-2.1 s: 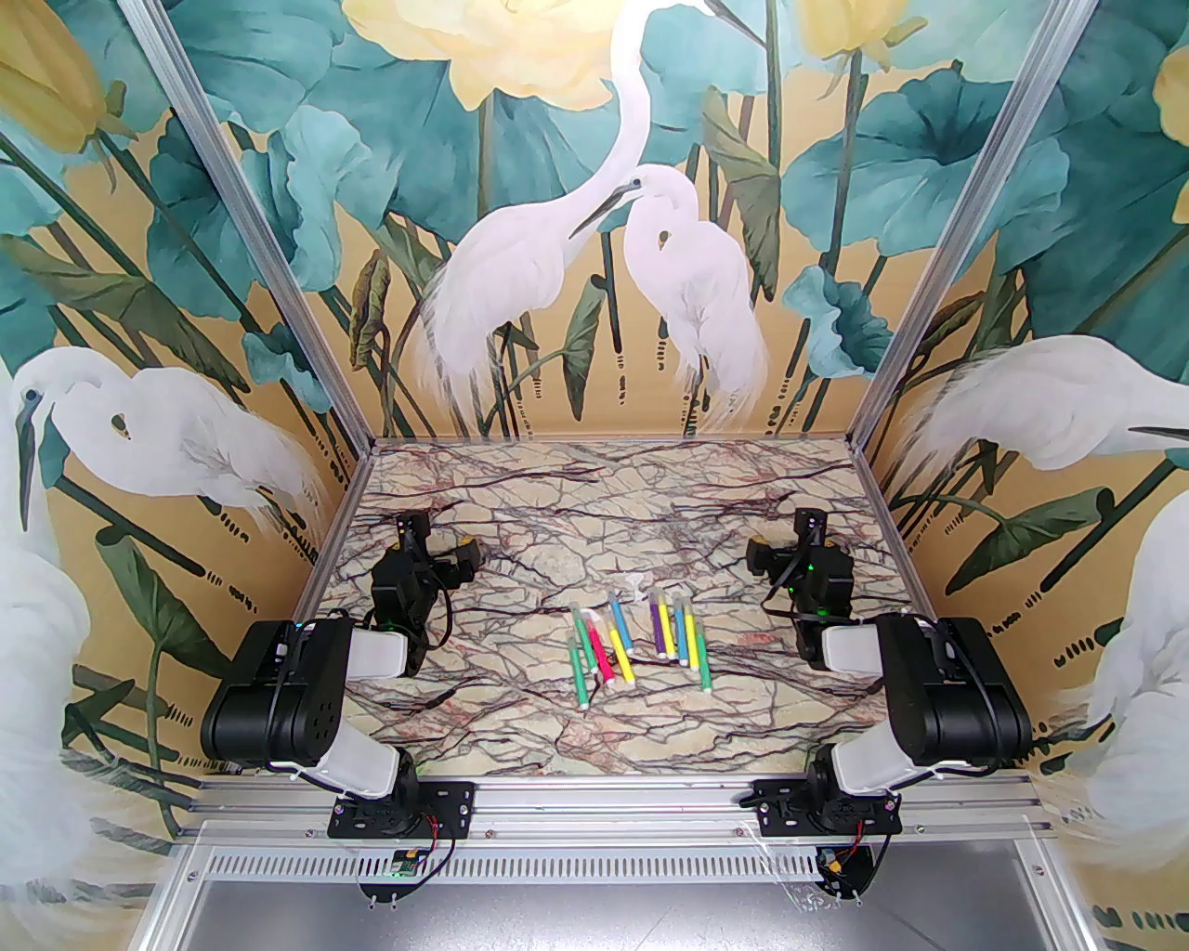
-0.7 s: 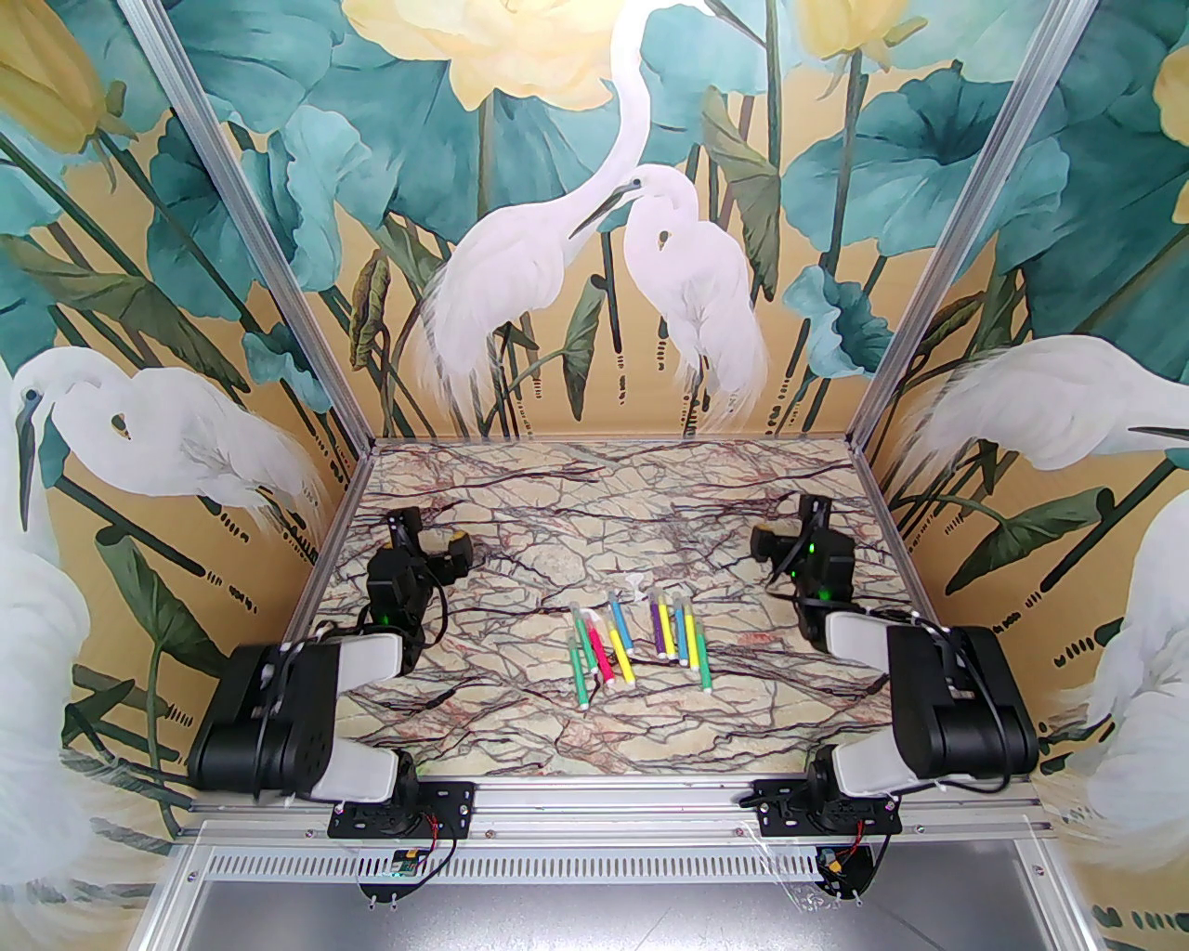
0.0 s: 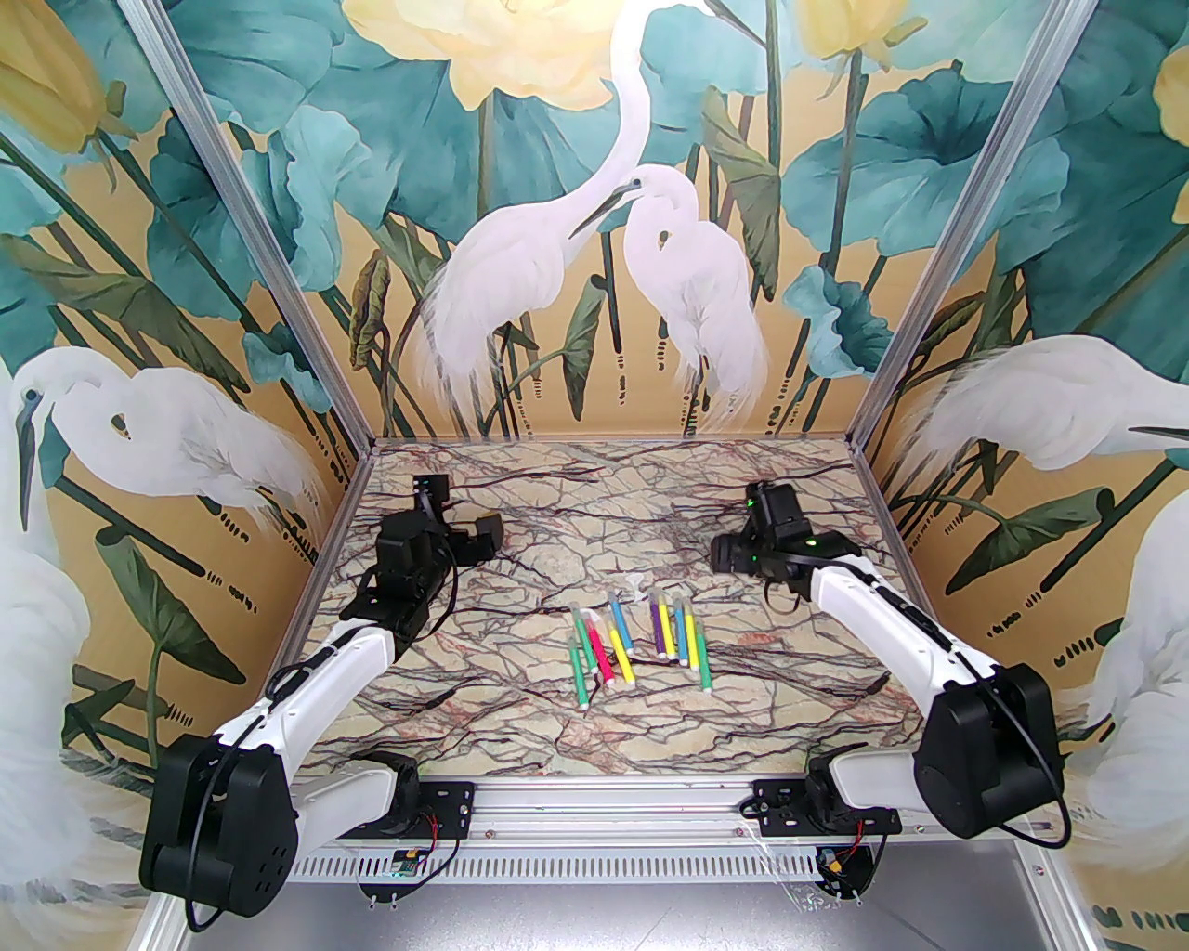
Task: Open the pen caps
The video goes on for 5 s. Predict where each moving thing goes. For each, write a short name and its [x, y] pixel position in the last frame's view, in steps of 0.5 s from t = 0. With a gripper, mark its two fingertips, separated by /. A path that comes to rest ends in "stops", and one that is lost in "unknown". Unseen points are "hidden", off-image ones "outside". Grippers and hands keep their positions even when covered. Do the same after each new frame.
green marker: [702, 652] [702, 652] [702, 652] [705, 652] [708, 652] [710, 652] [709, 648] [703, 627] [689, 594] [672, 585] [665, 584]
clear pen cap: [699, 619] [699, 619] hidden hidden hidden hidden hidden hidden [682, 563] [667, 552] [657, 551]
left gripper: [498, 537]/[492, 516] [522, 537]/[517, 518] [522, 537]/[517, 518] [525, 537]/[520, 519] [529, 538]/[523, 520] [531, 539]/[526, 520] [532, 538]/[527, 519] [542, 535]/[536, 516] [565, 533]/[559, 514] [619, 541]/[617, 526] [643, 546]/[642, 534]
right gripper: [715, 561]/[726, 544] [699, 609]/[715, 600] [693, 641]/[711, 637] [696, 646]/[713, 643] [698, 651]/[715, 649] [701, 656]/[717, 654] [703, 652]/[714, 650] [696, 632]/[707, 627] [682, 604]/[691, 596] [667, 594]/[674, 587] [660, 593]/[667, 586]

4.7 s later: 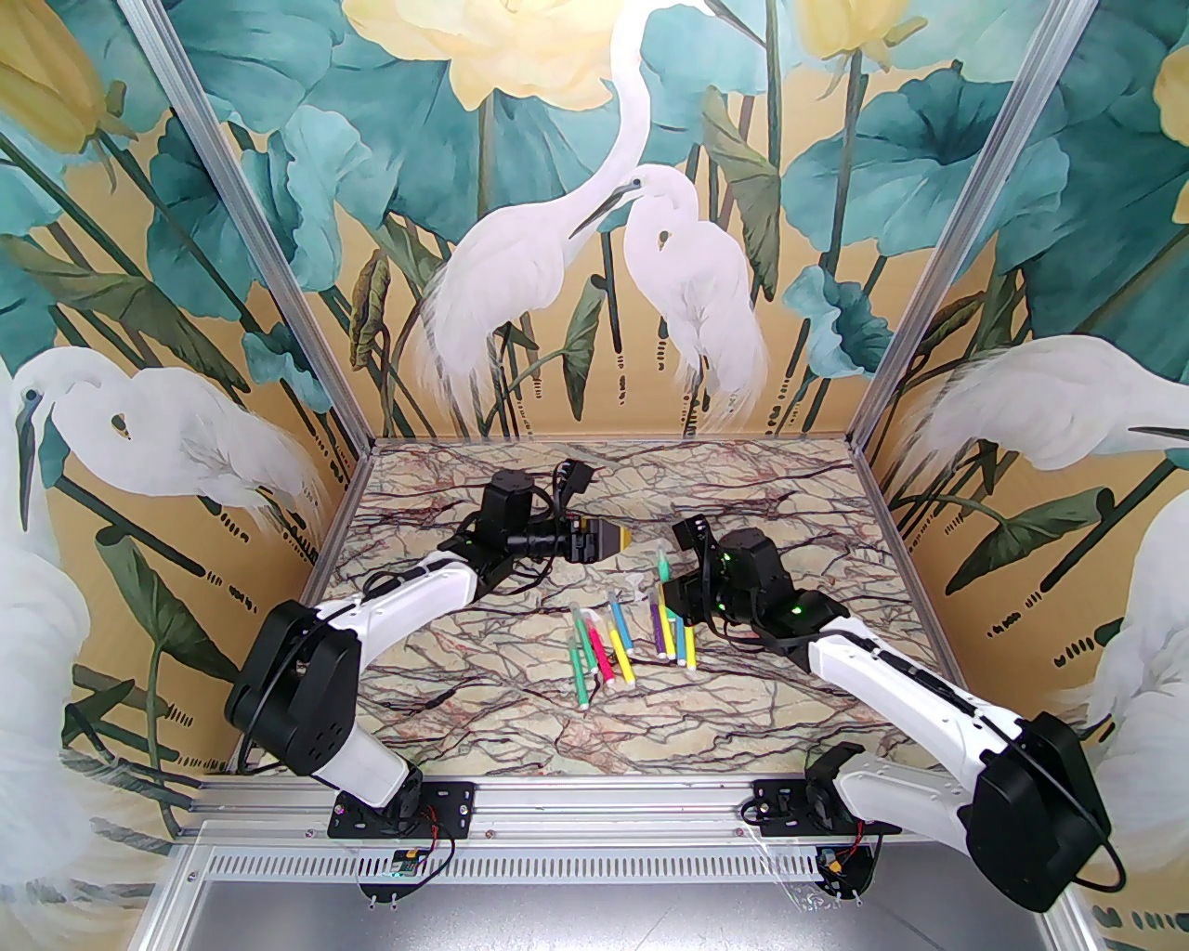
green marker: [669, 585] [663, 583] [661, 585] [661, 583] [661, 581] [661, 580] [659, 574] [657, 570] [662, 567] [693, 552] [734, 534]
clear pen cap: [661, 552] [654, 550] [652, 550] [653, 547] [653, 545] [654, 542] [649, 538] [644, 535] [641, 535] hidden hidden
left gripper: [630, 541]/[628, 529] [652, 550]/[652, 537] [661, 550]/[660, 539] [661, 547]/[659, 537] [660, 544]/[658, 536] [660, 541]/[658, 535] [654, 536]/[652, 531] [650, 533]/[648, 528] [634, 532]/[633, 527] [575, 519]/[573, 513] [512, 521]/[510, 515]
right gripper: [663, 594]/[671, 587] [658, 592]/[665, 585] [656, 592]/[663, 585] [655, 591]/[663, 583] [653, 589]/[662, 581] [652, 587]/[661, 580] [650, 584]/[659, 576] [648, 581]/[657, 574] [653, 578]/[662, 571] [684, 562]/[693, 555] [725, 542]/[734, 537]

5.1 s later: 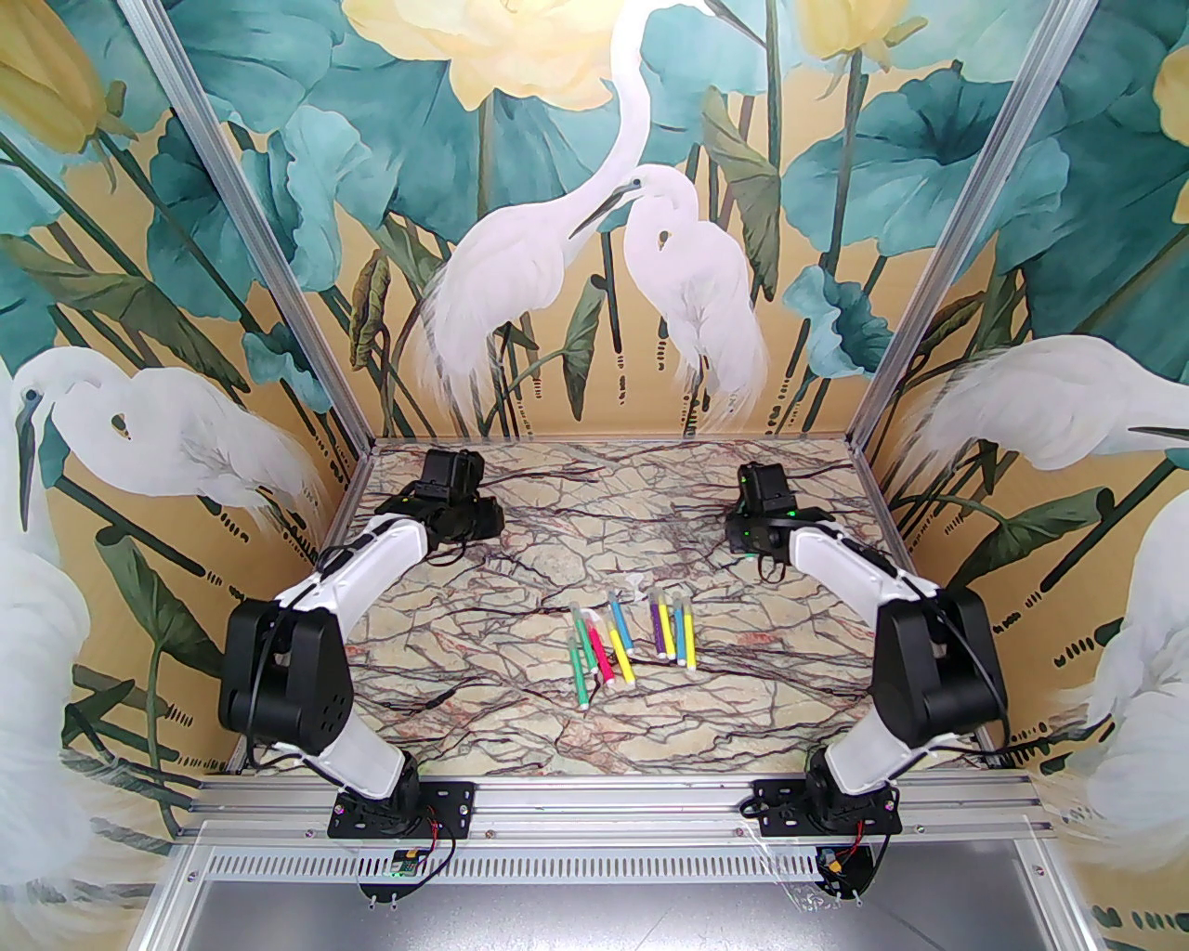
green marker: [745, 529] [778, 537] [782, 544] [782, 550] stops
left gripper: [498, 526]/[496, 520] [479, 544]/[478, 539] [478, 552]/[476, 546] [480, 552]/[473, 546] [486, 546]/[477, 537] [494, 537]/[487, 523] [503, 529]/[496, 513] stops
right gripper: [736, 537]/[745, 533] [771, 542]/[780, 541] [775, 550]/[784, 548] [773, 552]/[787, 551] [767, 549]/[783, 547] [758, 540]/[776, 538] [707, 561]/[724, 556] [680, 607]/[697, 604] [678, 628]/[697, 626] [682, 632]/[698, 631] [686, 637]/[700, 635]

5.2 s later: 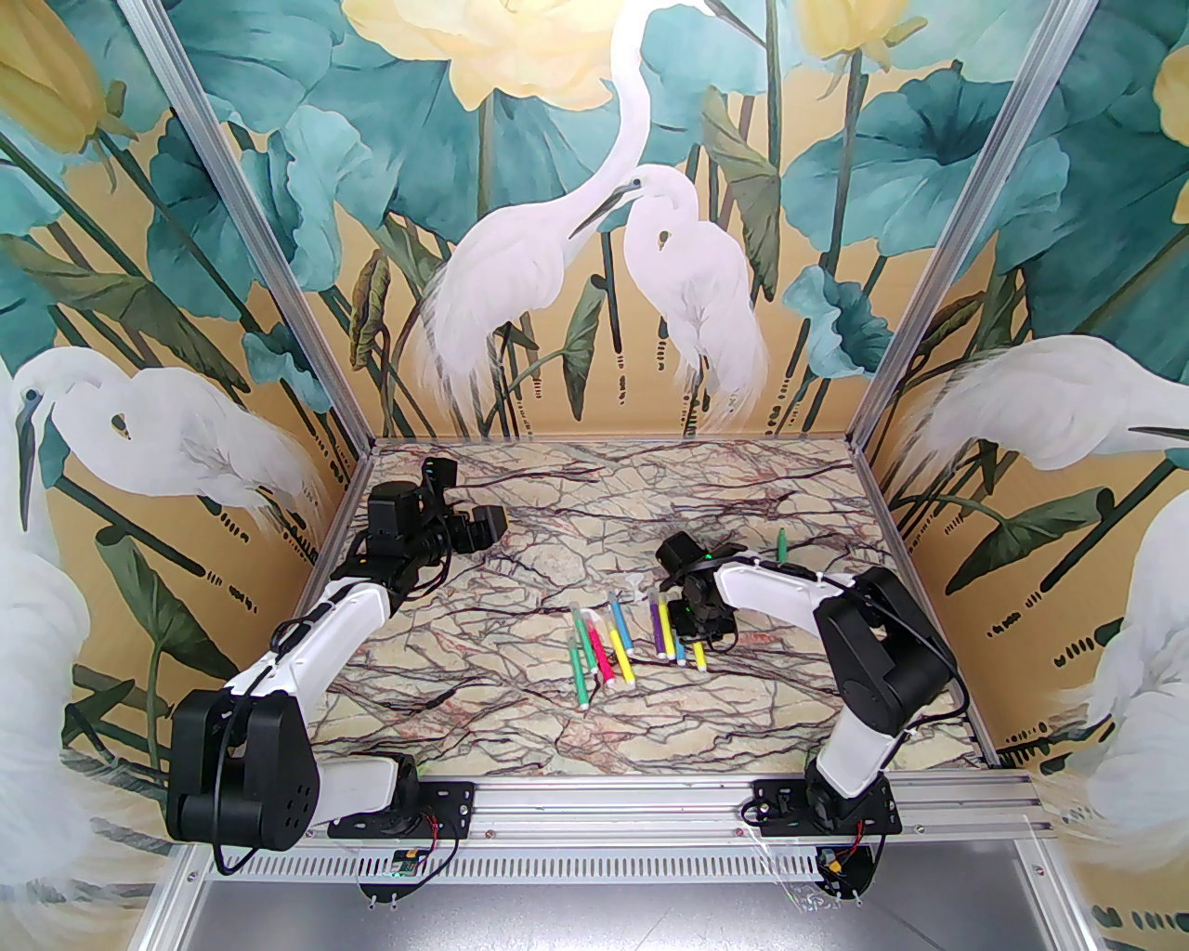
yellow marker: [697, 637] [689, 620] [681, 603] [667, 587] [652, 574] [650, 574] [649, 573] [648, 571] [649, 571] [652, 578] [672, 595]
clear pen cap: hidden hidden [669, 565] [658, 555] [642, 542] [639, 542] [639, 541] [639, 540] [639, 539] [631, 530] [596, 496]
left gripper: [505, 528]/[498, 511] [546, 531]/[540, 515] [586, 534]/[581, 519] [617, 539]/[614, 525] [639, 545]/[637, 532] [647, 546]/[645, 534] [647, 544]/[646, 537] [646, 542]/[645, 536] [646, 541]/[645, 535] [638, 532]/[636, 526] [593, 502]/[591, 495]
right gripper: [687, 639]/[700, 637] [680, 623]/[692, 620] [673, 608]/[683, 603] [662, 594]/[670, 588] [650, 583]/[657, 576] [648, 583]/[656, 576] [645, 581]/[653, 575] [640, 579]/[650, 573] [640, 578]/[649, 573] [644, 584]/[653, 578] [664, 597]/[674, 590]

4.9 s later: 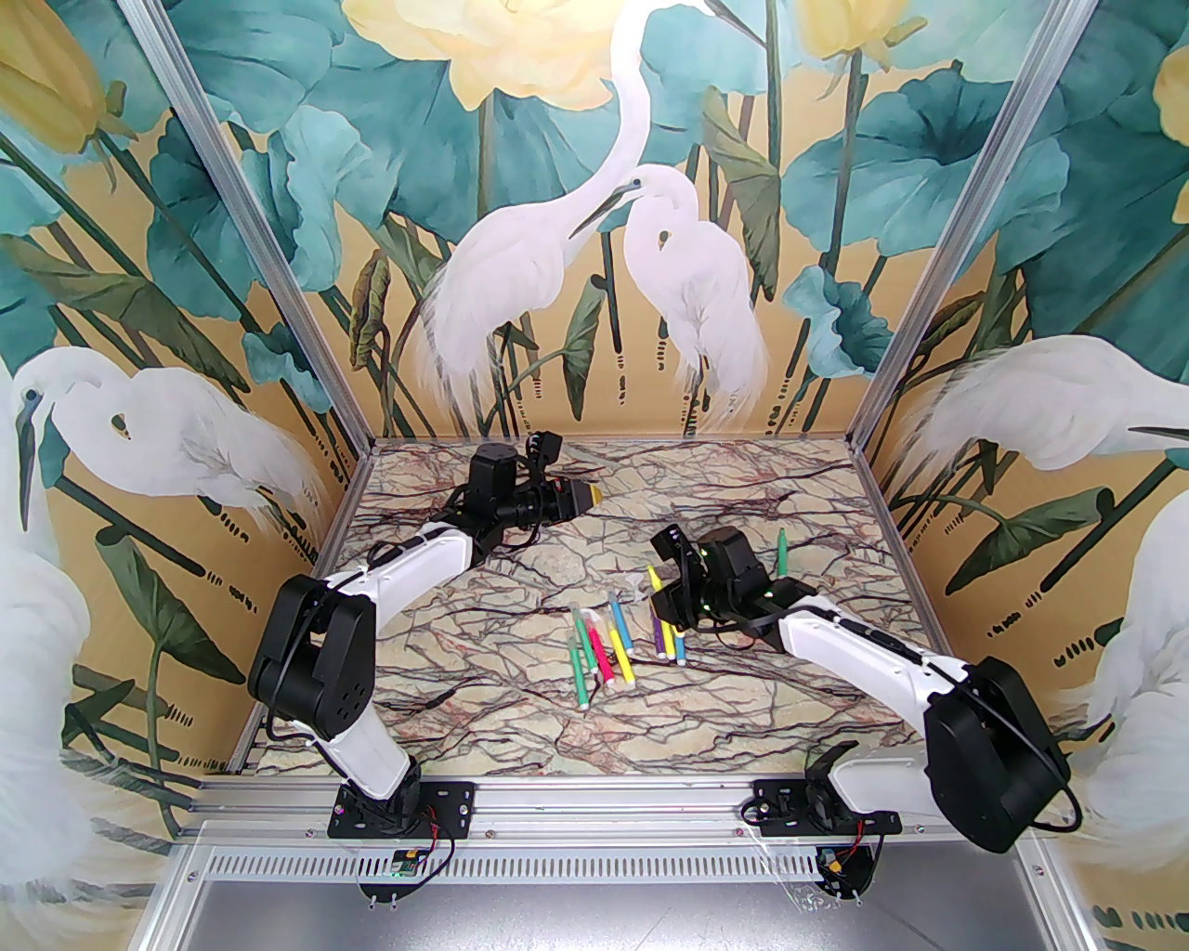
yellow marker: [661, 602] [715, 567] [734, 562] [752, 557] [767, 554] stops
clear pen cap: [596, 496] hidden hidden hidden hidden hidden hidden [505, 555] [505, 555] hidden hidden
left gripper: [602, 498]/[600, 490] [556, 518]/[554, 513] [536, 530]/[534, 525] [517, 542]/[515, 537] [502, 552]/[499, 546] [504, 552]/[496, 546] [507, 549]/[496, 542] [512, 544]/[502, 531] [519, 543]/[512, 527] [525, 549]/[517, 532] [525, 551]/[518, 534]
right gripper: [654, 604]/[663, 596] [706, 570]/[715, 565] [725, 564]/[735, 559] [745, 557]/[755, 554] [760, 552]/[771, 550] [759, 554]/[773, 552] [758, 553]/[775, 551] [758, 546]/[776, 544] [733, 547]/[751, 545] [692, 588]/[709, 585] [679, 609]/[695, 606]

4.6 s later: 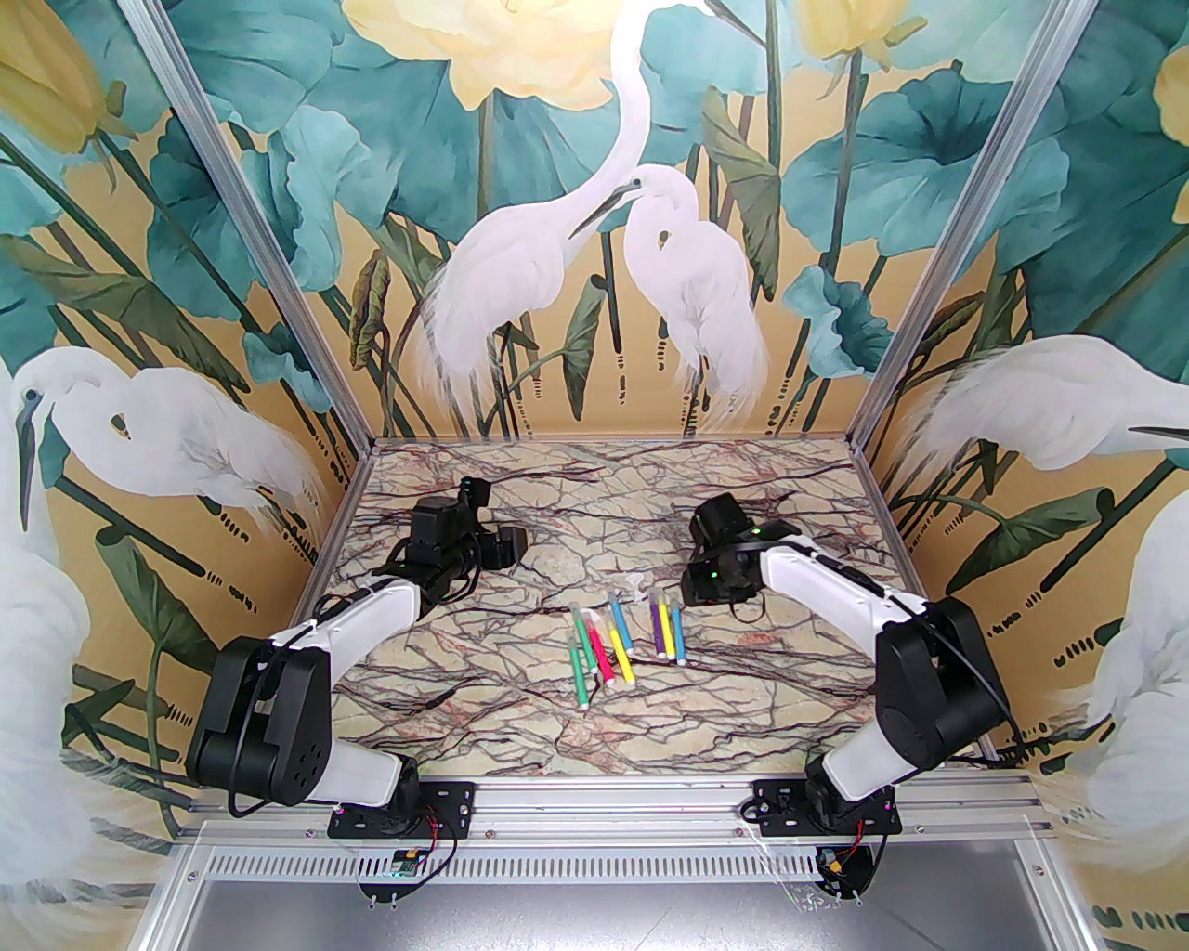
blue marker: [676, 630] [677, 630] [678, 630] [679, 629] [674, 619] [658, 597] [643, 576] [632, 564] stops
left gripper: [526, 550]/[518, 533] [525, 551]/[518, 535] [524, 553]/[517, 536] [527, 554]/[519, 538] [541, 554]/[534, 537] [568, 549]/[564, 533] [596, 545]/[593, 528] [617, 542]/[615, 526] [624, 539]/[622, 528] stops
right gripper: [684, 596]/[700, 592] [677, 612]/[693, 609] [671, 627]/[686, 625] [671, 633]/[684, 631] [667, 625]/[678, 621] [653, 605]/[663, 599] [640, 584]/[648, 578] [630, 572]/[638, 565] stops

